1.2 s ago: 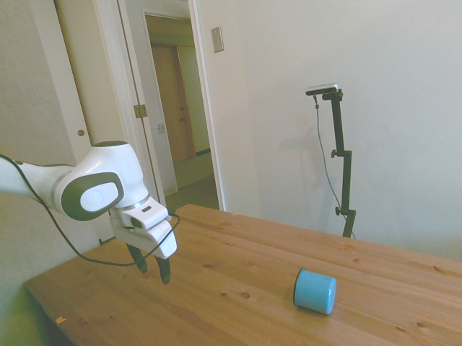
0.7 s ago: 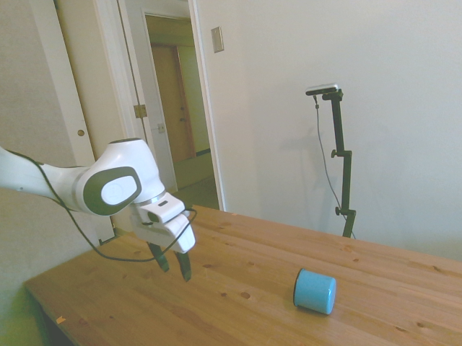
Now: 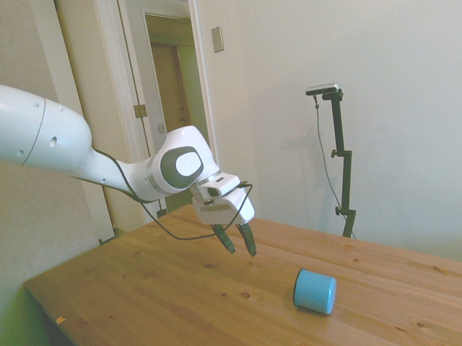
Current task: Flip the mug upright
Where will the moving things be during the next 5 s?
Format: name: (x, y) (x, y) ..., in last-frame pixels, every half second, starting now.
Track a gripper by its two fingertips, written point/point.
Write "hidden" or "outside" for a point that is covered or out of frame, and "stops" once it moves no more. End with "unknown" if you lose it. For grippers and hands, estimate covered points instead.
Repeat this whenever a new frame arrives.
blue mug: (315, 291) (315, 291) (315, 291) (315, 291) (315, 291) (315, 291) (315, 291) (316, 291) (317, 292) (317, 289) (305, 272)
gripper: (253, 253)/(233, 250) (273, 264)/(253, 268) (291, 264)/(273, 273) (307, 268)/(290, 281) (322, 268)/(306, 283) (328, 270)/(313, 286) (327, 268)/(314, 284) (323, 264)/(311, 281) (319, 272)/(312, 281) (319, 277)/(318, 277) (316, 265)/(316, 265)

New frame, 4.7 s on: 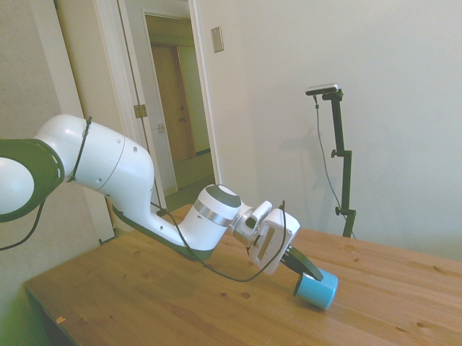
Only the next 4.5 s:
blue mug: (316, 288) (297, 262) (259, 249) (232, 241) (226, 243) (226, 246) stops
gripper: (318, 277)/(318, 278) (305, 253)/(305, 253) (262, 238)/(262, 238) (243, 235)/(243, 235) (237, 242)/(237, 242) (237, 244)/(237, 244) (237, 245)/(237, 245) (238, 245)/(238, 245) (243, 244)/(236, 242) (246, 238)/(229, 234)

